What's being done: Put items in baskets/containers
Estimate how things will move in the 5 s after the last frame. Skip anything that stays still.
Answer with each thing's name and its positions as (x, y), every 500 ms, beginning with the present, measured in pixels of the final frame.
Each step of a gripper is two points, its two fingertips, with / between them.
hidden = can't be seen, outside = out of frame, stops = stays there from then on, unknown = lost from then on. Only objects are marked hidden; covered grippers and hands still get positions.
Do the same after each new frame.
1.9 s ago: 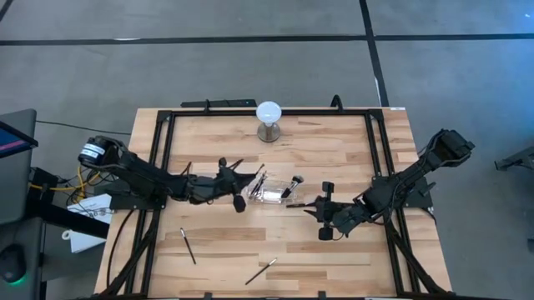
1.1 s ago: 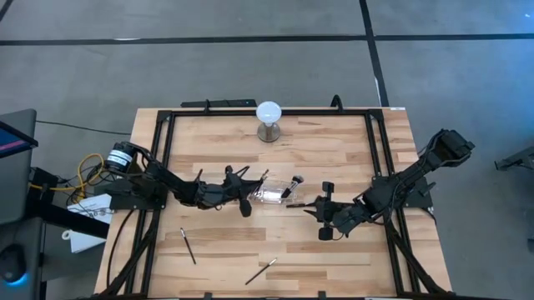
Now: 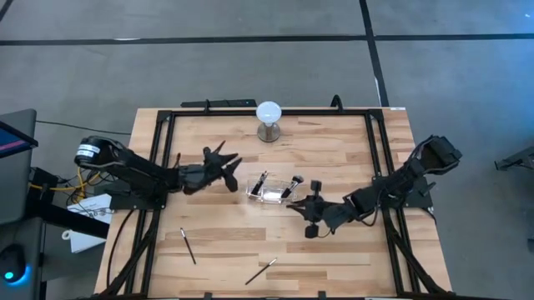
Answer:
large fan makeup brush: (307, 205) (307, 205) (307, 205) (307, 205) (307, 205) (307, 205) (307, 205) (307, 205) (307, 205) (307, 207) (312, 219)
robot's left gripper: (239, 156)/(242, 160) (243, 168)/(246, 172) (250, 175)/(252, 179) (249, 179)/(250, 183) (245, 176)/(247, 181) (241, 178)/(242, 183) (234, 185)/(233, 191) (228, 163)/(228, 170) (232, 177)/(231, 185) stops
robot's right gripper: (290, 206)/(290, 203) (293, 212)/(293, 209) (295, 211)/(296, 208) (296, 211)/(296, 208) (296, 211)/(297, 208) (302, 218)/(302, 215) (311, 216)/(312, 212) (311, 208)/(311, 198) (311, 211)/(311, 202) (311, 209)/(311, 204) (315, 217)/(314, 213)

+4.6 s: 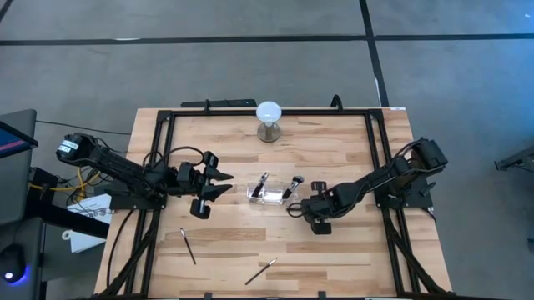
large fan makeup brush: (307, 208) (314, 222) (311, 219) (305, 212) (305, 218) (300, 214) (296, 208) (294, 208) (290, 203) (289, 204) (288, 208)
robot's left gripper: (233, 178)/(232, 185) (235, 180)/(234, 187) (251, 191)/(249, 197) (267, 209)/(265, 218) (279, 207)/(280, 215) (286, 207)/(287, 214) (287, 209)/(288, 215) (288, 207)/(289, 213) (287, 208)/(288, 216) (287, 211)/(287, 213) (290, 206)/(290, 208)
robot's right gripper: (311, 209)/(311, 205) (318, 222)/(317, 218) (316, 219)/(315, 216) (312, 210)/(310, 207) (308, 216)/(307, 215) (304, 209)/(303, 208) (300, 205)/(299, 203) (297, 204)/(296, 203) (295, 199)/(294, 198) (295, 205)/(294, 204) (302, 216)/(302, 212)

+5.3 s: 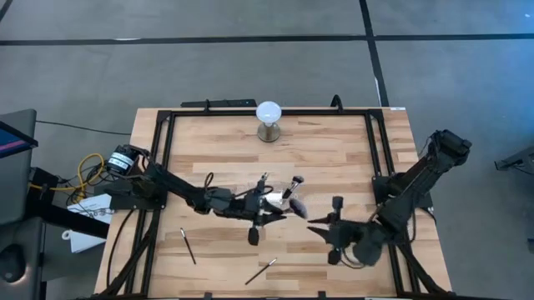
large fan makeup brush: (287, 210) (285, 208) (285, 208) (288, 212) (293, 205) (295, 198) (296, 191) stops
robot's left gripper: (287, 214)/(286, 216) (284, 211)/(284, 214) (284, 211)/(284, 214) (284, 213)/(284, 216) (277, 208)/(277, 218) (254, 202)/(254, 213) (250, 198)/(251, 207) (250, 198)/(251, 207) (250, 199)/(251, 208) (245, 214)/(245, 221) (248, 228)/(249, 232)
robot's right gripper: (307, 226)/(307, 221) (290, 220)/(289, 207) (276, 217)/(276, 201) (279, 217)/(279, 214) (287, 209)/(286, 206) (291, 185)/(291, 183) (296, 188)/(296, 185) (295, 187)/(296, 183) (294, 188)/(294, 183) (297, 197)/(298, 190) (306, 204)/(306, 198)

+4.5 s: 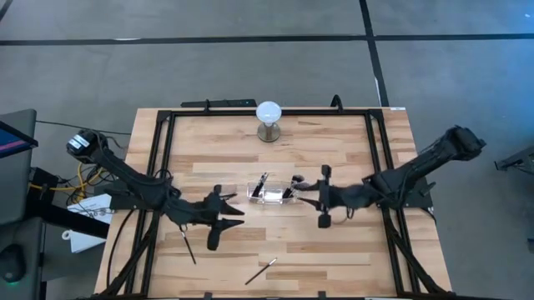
thin black makeup brush: (261, 272) (261, 272) (261, 272) (261, 272) (261, 272) (261, 272) (261, 272) hidden hidden (249, 259) (248, 259)
robot's left gripper: (245, 214)/(245, 221) (248, 228)/(249, 232) (267, 264)/(267, 267) (270, 270)/(270, 270) (268, 281)/(268, 281) (259, 264)/(261, 273) (260, 260)/(263, 272) (268, 271)/(267, 282) (267, 267)/(267, 275) (246, 256)/(249, 262) (247, 258)/(244, 264)
robot's right gripper: (297, 197)/(298, 190) (306, 204)/(306, 198) (304, 197)/(305, 191) stops

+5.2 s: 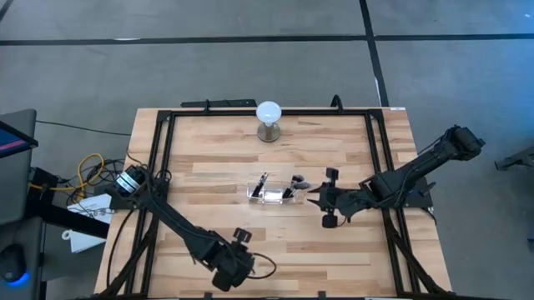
thin black makeup brush: (247, 259) (248, 258) (248, 258) (248, 258) (251, 253) (254, 248) (259, 246) stops
robot's left gripper: (247, 257)/(244, 264) (238, 251)/(235, 257) (244, 248)/(240, 253) (242, 242)/(238, 248) (239, 246)/(239, 246) (243, 240)/(243, 240) (244, 238)/(244, 238) (245, 230)/(245, 230) (239, 229)/(239, 229) (227, 228)/(227, 229) (224, 229)/(223, 230)
robot's right gripper: (307, 199)/(308, 193) (307, 203)/(308, 196) (307, 205)/(307, 199) (307, 205)/(307, 199) (307, 205)/(307, 199) (291, 228)/(290, 222) (280, 232)/(279, 226) (270, 247)/(269, 241) (262, 252)/(262, 245) (258, 250)/(259, 244) (262, 250)/(263, 246)

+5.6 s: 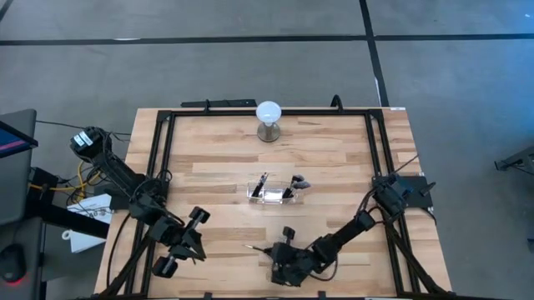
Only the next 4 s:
thin black makeup brush: (263, 251) (269, 253) (274, 256) (278, 257) (273, 257) (267, 251) stops
robot's left gripper: (204, 258)/(203, 259) (209, 259)/(208, 260) (234, 246)/(229, 259) (251, 236)/(244, 254) (258, 251)/(250, 268) (264, 248)/(259, 264) (268, 252)/(264, 264) (267, 253)/(264, 263) (269, 254)/(269, 256)
robot's right gripper: (266, 254)/(266, 254) (274, 257)/(274, 257) (286, 251)/(286, 251) (278, 257)/(278, 257) (275, 258)/(275, 257) (269, 252)/(269, 252) stops

